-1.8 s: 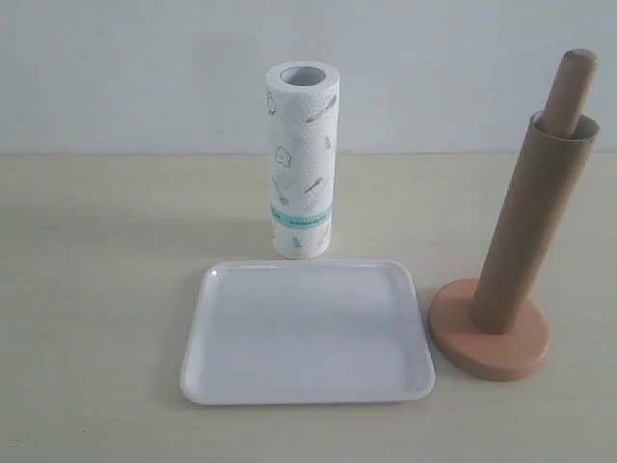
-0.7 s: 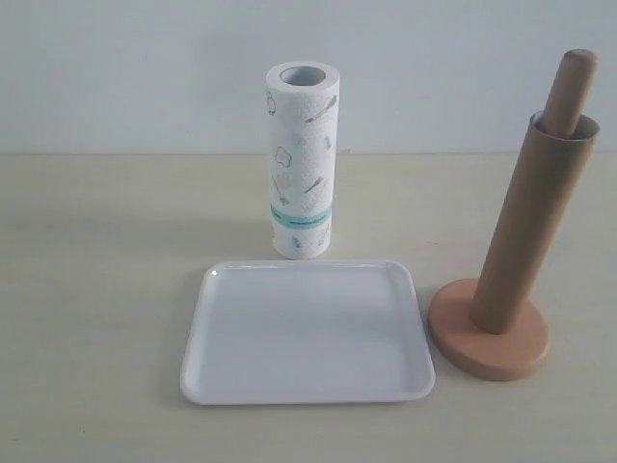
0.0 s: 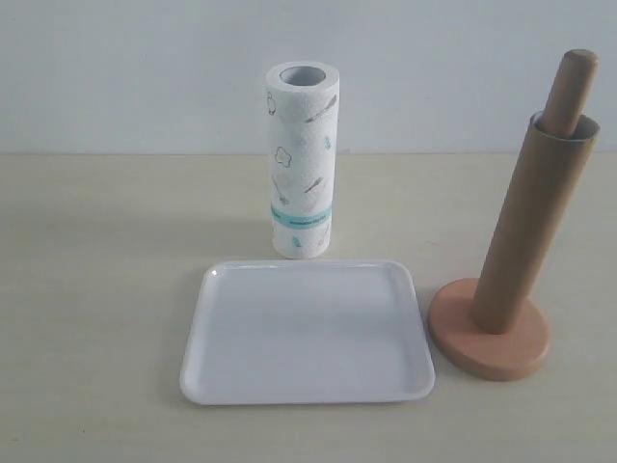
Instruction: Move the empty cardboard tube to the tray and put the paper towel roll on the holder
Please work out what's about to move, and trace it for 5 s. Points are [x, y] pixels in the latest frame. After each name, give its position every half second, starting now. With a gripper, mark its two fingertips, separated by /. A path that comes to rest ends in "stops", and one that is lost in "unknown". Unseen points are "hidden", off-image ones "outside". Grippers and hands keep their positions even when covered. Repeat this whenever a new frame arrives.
brown cardboard tube: [531, 224] [531, 224] [531, 224] [531, 224] [531, 224] [525, 220] [526, 218] [528, 180] [505, 128] [468, 84] [393, 157]
robot's right gripper: outside outside [533, 297]/[534, 297] [531, 297]/[532, 297] [532, 303]/[597, 288] [507, 235]/[574, 220] [504, 212]/[563, 203] [494, 185]/[552, 173] outside outside [251, 191]/[293, 130]

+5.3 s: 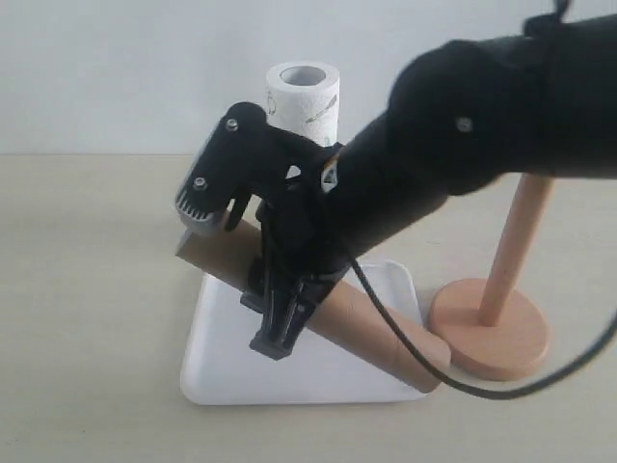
brown cardboard tube: [313, 306] [321, 248] [302, 287] [295, 301] [298, 298] [298, 290] [299, 276] [299, 266] stops
robot's right gripper: [249, 335]/[271, 276] [261, 309]/[262, 256] [243, 357]/[244, 304] [244, 369]/[254, 309] [265, 282]/[265, 281] [332, 165]/[332, 165] outside outside stops

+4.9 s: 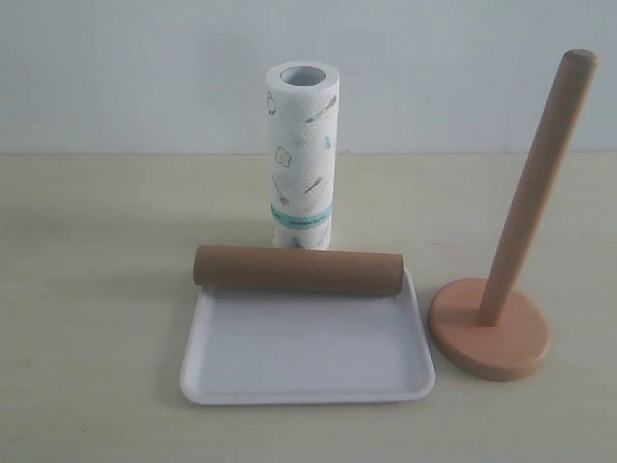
robot's left gripper: outside outside outside outside outside outside outside outside outside [31, 106]/[35, 107] [116, 136]/[165, 147]

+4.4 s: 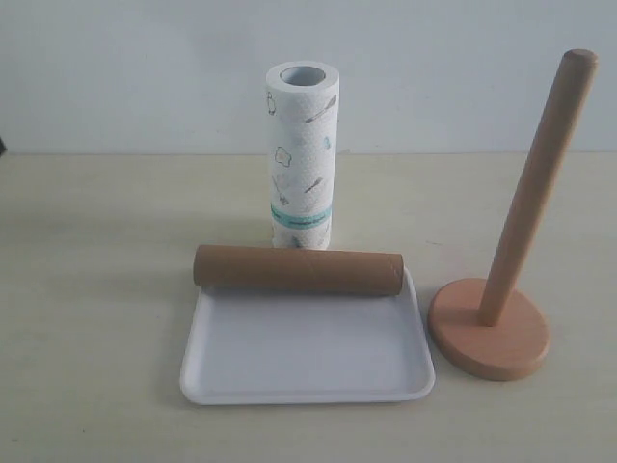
white patterned paper towel roll: [302, 160] [302, 160] [302, 160] [302, 160] [304, 159] [306, 156] [304, 153] [305, 120] [302, 19] hidden hidden
robot's left gripper: outside [100, 129]/[144, 138] [205, 132]/[252, 167] [255, 144]/[299, 178] [295, 147]/[338, 181] [309, 137]/[342, 154] [308, 136]/[341, 152] [317, 76]/[349, 104] outside outside outside

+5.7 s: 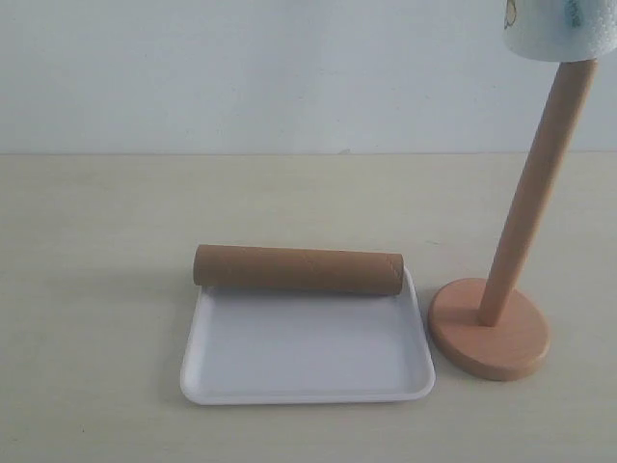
white patterned paper towel roll: [564, 12] [564, 19] [560, 34] [545, 79] [530, 144] [515, 192] [511, 223] [515, 225] [505, 221] [517, 226] [520, 227]
robot's left gripper: outside outside outside outside [555, 78]/outside [520, 163]/[599, 194] [514, 181]/[598, 211] [526, 184]/[607, 230] [461, 152]/[543, 199] [433, 193]/[508, 247] [391, 98]/[397, 102]

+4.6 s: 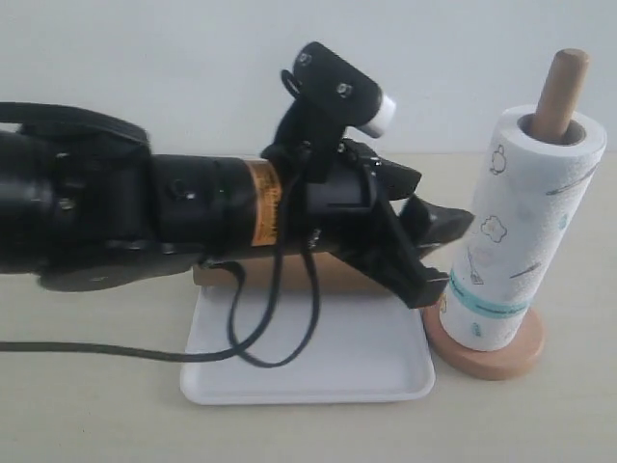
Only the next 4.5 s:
robot's left gripper: [425, 199]/[478, 239] [385, 74]/[390, 78] [379, 66]/[385, 69] [112, 109]/[117, 111] outside outside outside outside stops

